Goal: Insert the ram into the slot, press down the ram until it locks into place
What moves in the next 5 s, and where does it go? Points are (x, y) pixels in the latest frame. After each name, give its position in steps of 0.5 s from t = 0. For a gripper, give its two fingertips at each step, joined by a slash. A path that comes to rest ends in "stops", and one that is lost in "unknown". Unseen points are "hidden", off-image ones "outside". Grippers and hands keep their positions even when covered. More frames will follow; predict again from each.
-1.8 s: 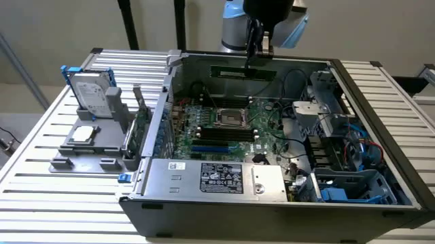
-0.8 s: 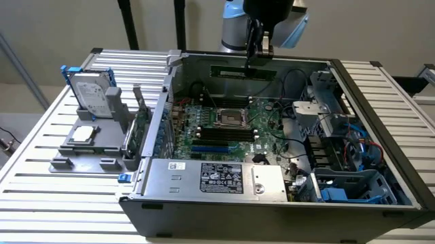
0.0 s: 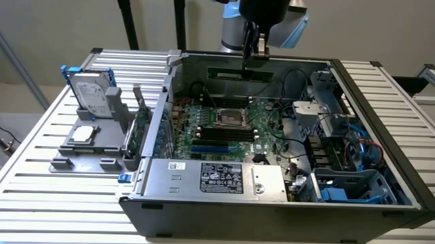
green RAM stick: (240, 75) (239, 79) (237, 83) (236, 86) (235, 90) (235, 93) (234, 97) (234, 101) (234, 104) (235, 106) (234, 109)
gripper: (248, 70)/(248, 71) (245, 73)/(246, 74) (244, 77)/(244, 77) (243, 80)/(244, 81) (243, 83)/(243, 84) (242, 87)/(242, 88) (241, 91)/(242, 92) (241, 94)/(241, 95) (241, 97)/(241, 98) (241, 99)/(241, 100) (240, 102)/(240, 103)

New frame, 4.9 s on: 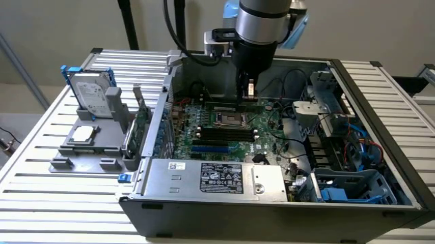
green RAM stick: (235, 108) (233, 112) (232, 115) (231, 119) (230, 122) (230, 125) (229, 127) stops
gripper: (240, 102)/(240, 103) (239, 105)/(239, 106) (238, 108)/(238, 109) (237, 111)/(237, 112) (235, 114)/(235, 115) (235, 117)/(235, 118) (234, 120)/(234, 120) stops

